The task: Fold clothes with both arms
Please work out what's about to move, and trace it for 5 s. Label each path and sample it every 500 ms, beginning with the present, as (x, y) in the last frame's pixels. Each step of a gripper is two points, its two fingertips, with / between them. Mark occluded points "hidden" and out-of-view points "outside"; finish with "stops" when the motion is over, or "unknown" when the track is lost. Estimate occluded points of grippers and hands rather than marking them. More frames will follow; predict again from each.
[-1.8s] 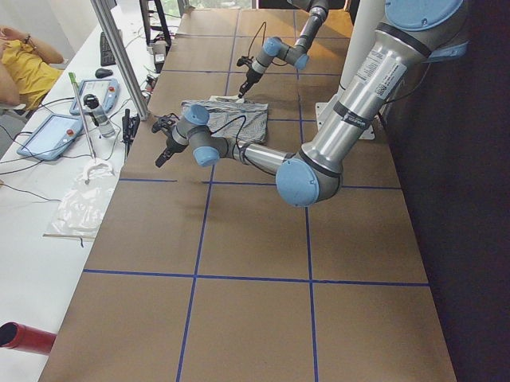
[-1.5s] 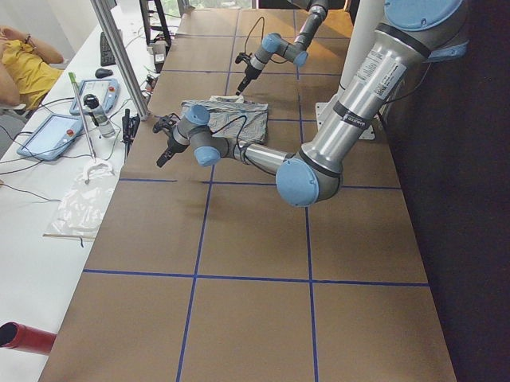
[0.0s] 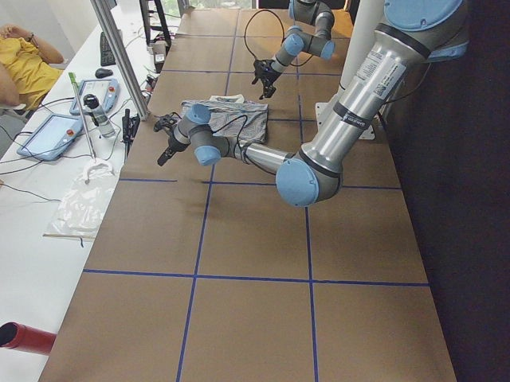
robot's right gripper: (260, 100)/(253, 86) (268, 112)/(260, 101) (267, 112)/(262, 106) (265, 109)/(261, 105) (263, 100)/(262, 98) (269, 97)/(268, 96) (274, 99)/(266, 87) (254, 98)/(248, 84) (249, 103)/(243, 89) stops

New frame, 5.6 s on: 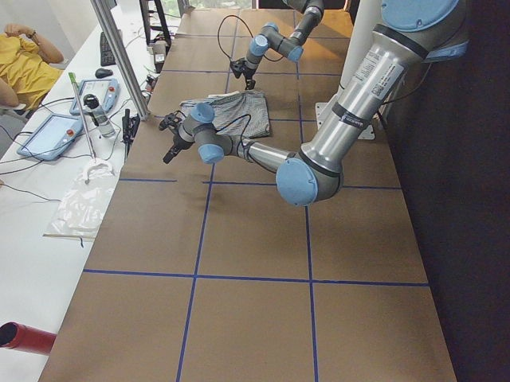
robot's right gripper: (247, 90)/(240, 77) (244, 88)/(238, 75) (232, 99)/(227, 85) (224, 102)/(219, 88) (222, 101)/(217, 87) (218, 92)/(213, 78) (216, 88)/(211, 75) (212, 95)/(209, 81) (210, 101)/(207, 87) stops

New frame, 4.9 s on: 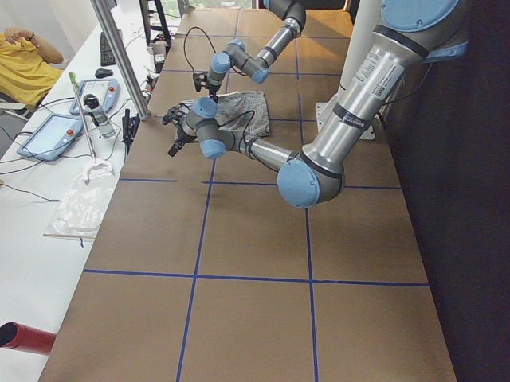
robot's left gripper: (172, 155)/(183, 142) (172, 155)/(183, 142) (174, 151)/(186, 138) (203, 137)/(211, 120) (235, 132)/(237, 114) (254, 133)/(253, 120) (261, 135)/(260, 124) (265, 136)/(264, 125) (266, 135)/(265, 126) (264, 132)/(264, 132) (263, 132)/(263, 132)
robot's right gripper: (212, 105)/(208, 90) (207, 96)/(203, 81) (201, 83)/(197, 69) (213, 74)/(209, 62) (227, 72)/(228, 66) (231, 72)/(233, 68) (231, 73)/(234, 68) (232, 73)/(235, 68) (232, 73)/(235, 68) (232, 73)/(235, 68) (238, 80)/(241, 76)

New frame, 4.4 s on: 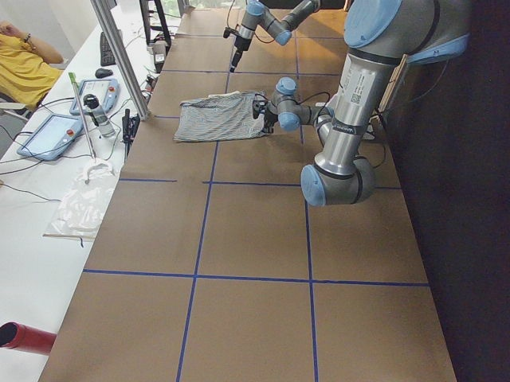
striped shirt: (222, 117) (222, 117) (222, 117) (222, 117) (222, 117) (222, 117) (222, 117) (222, 117) (223, 117) (235, 118) (248, 120)
robot's left gripper: (264, 132)/(264, 131) (263, 132)/(263, 132) (262, 132)/(262, 131) (263, 131)/(263, 131) (263, 131)/(263, 130) (263, 130)/(263, 130) (263, 130)/(263, 130) (263, 130)/(263, 130) (263, 130)/(263, 130) (266, 118)/(266, 118) (282, 100)/(282, 100)
robot's right gripper: (232, 73)/(235, 68) (236, 79)/(240, 74) (250, 89)/(256, 86) (260, 92)/(265, 90) (259, 100)/(265, 97) (258, 104)/(264, 100) (258, 105)/(264, 101) (258, 105)/(261, 102) (259, 104)/(259, 103) (263, 98)/(263, 98) (287, 81)/(288, 81)

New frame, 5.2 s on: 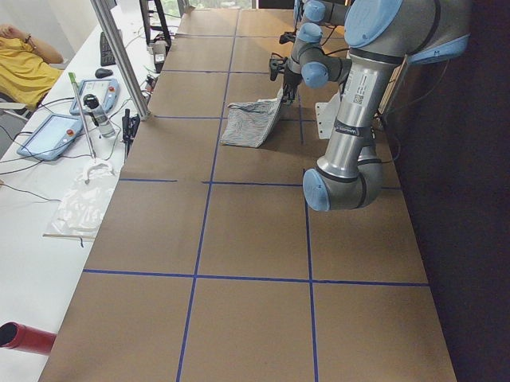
striped shirt: (253, 120) (250, 122) (248, 122) (245, 123) stops
robot's left gripper: (282, 102)/(282, 102) (263, 108)/(263, 107) (242, 115)/(242, 115) (226, 129)/(226, 129) (223, 133)/(223, 131) (215, 131)/(220, 120) (214, 132)/(221, 118) (215, 132)/(221, 118) (215, 133)/(222, 119) (219, 136)/(224, 122) (218, 139)/(221, 127)
robot's right gripper: (289, 81)/(289, 81) (270, 84)/(271, 84) (245, 97)/(246, 97) (238, 102)/(239, 101) (237, 103)/(238, 102) (234, 103)/(240, 97) (244, 114)/(249, 104) (242, 120)/(246, 108) (222, 114)/(227, 101) (209, 102)/(215, 90) (210, 99)/(216, 87)

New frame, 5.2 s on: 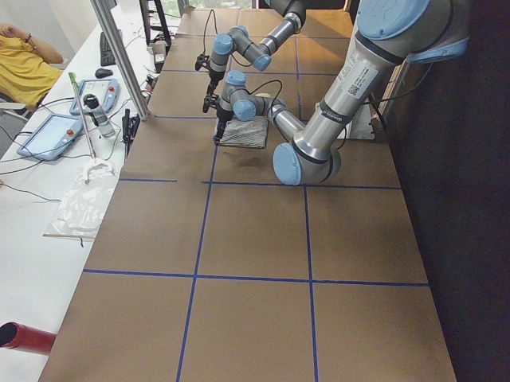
robot's left gripper: (218, 141)/(220, 129) (208, 151)/(211, 139) (184, 156)/(194, 144) (185, 175)/(201, 163) (189, 223)/(206, 205) (203, 272)/(215, 246) (224, 281)/(232, 253) (222, 276)/(230, 248) (223, 276)/(231, 249) (225, 278)/(233, 251) (229, 281)/(236, 253)
robot's right gripper: (211, 98)/(216, 86) (212, 97)/(218, 86) (216, 86)/(219, 74) (234, 48)/(232, 37) (255, 21)/(252, 12) (269, 15)/(268, 8) stops

